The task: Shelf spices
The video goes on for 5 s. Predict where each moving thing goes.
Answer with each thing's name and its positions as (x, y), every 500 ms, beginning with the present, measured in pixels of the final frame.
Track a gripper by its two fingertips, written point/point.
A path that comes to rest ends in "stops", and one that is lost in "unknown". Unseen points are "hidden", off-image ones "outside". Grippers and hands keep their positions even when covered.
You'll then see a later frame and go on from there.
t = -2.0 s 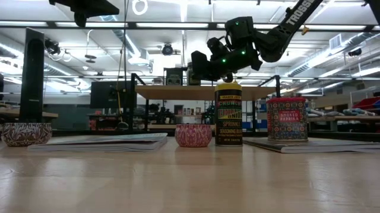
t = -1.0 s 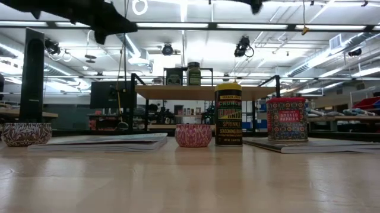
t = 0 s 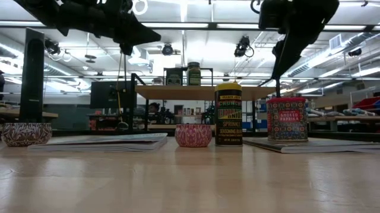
seasoning shaker with yellow lid: (229, 114) (229, 114) (228, 114) (228, 114) (227, 114) (218, 88) (214, 50) (225, 49) (235, 67) (235, 74) (235, 74)
robot's right gripper: (281, 65)/(273, 79) (266, 63)/(259, 74) (241, 75)/(236, 87) (227, 96)/(224, 106) (220, 95)/(218, 103) (215, 87)/(215, 93) (205, 26)/(206, 33) (216, 38)/(220, 41) (229, 61)/(236, 65) (228, 70)/(234, 73) (222, 64)/(231, 69)

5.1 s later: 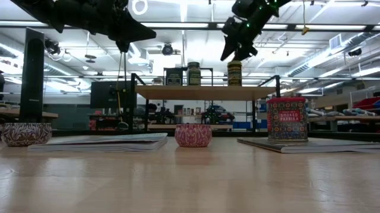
green herb jar: (194, 75) (194, 75) (194, 75) (193, 75) (193, 75) (196, 76) (205, 75) (211, 75) stops
robot's right gripper: (220, 60)/(229, 66) (206, 43)/(213, 51) (193, 58)/(199, 64) (187, 65)/(193, 71) (185, 65)/(189, 69) (188, 67)/(194, 71) (196, 65)/(203, 69) (203, 65)/(209, 68) (202, 64)/(209, 68) (197, 59)/(204, 63) (193, 53)/(198, 55)

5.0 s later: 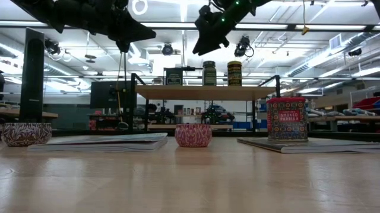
red smoked paprika tin: (287, 119) (287, 119) (287, 119) (287, 119) (287, 119) (287, 119) (286, 118) (282, 117) (280, 120) (278, 118) (252, 90)
robot's right gripper: (193, 53)/(198, 55) (200, 57)/(200, 57) (205, 62)/(205, 62) (202, 38)/(202, 38) (259, 25)/(257, 29) (298, 80)/(288, 87) (289, 96)/(281, 104) (284, 100)/(277, 106) (283, 99)/(276, 106) (296, 114)/(287, 118) (277, 100)/(270, 106)

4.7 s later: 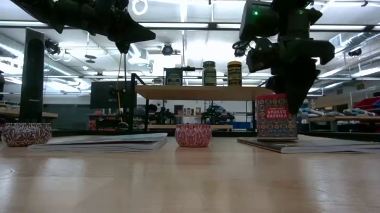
red smoked paprika tin: (277, 117) (235, 72) (210, 48) (197, 60) (193, 70) (192, 72) (192, 73) stops
robot's right gripper: (291, 113)/(283, 117) (251, 73)/(246, 80) (219, 48)/(218, 52) (205, 61)/(205, 63) (201, 69)/(201, 71) (197, 66)/(196, 68) (192, 43)/(191, 44) (189, 60)/(189, 60) (193, 68)/(193, 68) (193, 79)/(193, 79) (188, 83)/(188, 83)

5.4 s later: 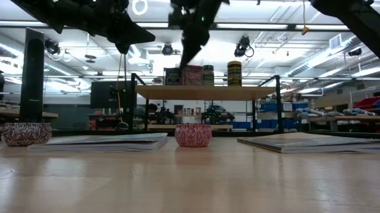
green herb jar: (208, 77) (208, 77) (208, 77) (208, 77) (208, 77) (208, 77) (208, 77) (209, 77) (212, 76) (215, 75) (216, 75)
robot's left gripper: (154, 38)/(154, 38) (155, 37)/(155, 37) (167, 21)/(167, 21) (200, 38)/(200, 38) (201, 65)/(201, 65) (202, 70)/(202, 70) (204, 79)/(204, 79) (207, 77)/(207, 77) (211, 75)/(211, 75) (212, 74)/(212, 74) (215, 72)/(215, 72)
robot's right gripper: (181, 69)/(181, 69) (189, 2)/(189, 2) outside outside outside outside outside stops

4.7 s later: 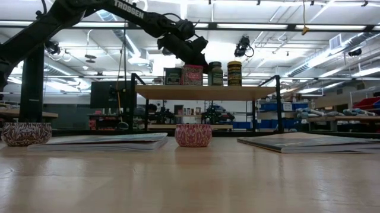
robot's left gripper: (213, 73)/(213, 73) (213, 73)/(213, 73) (213, 69)/(213, 69) (205, 61)/(205, 61) (199, 41)/(199, 41) (192, 18)/(192, 18) (179, 51)/(179, 51) (181, 71)/(181, 71) (183, 76)/(183, 76) (184, 73)/(184, 73) (185, 66)/(185, 66)

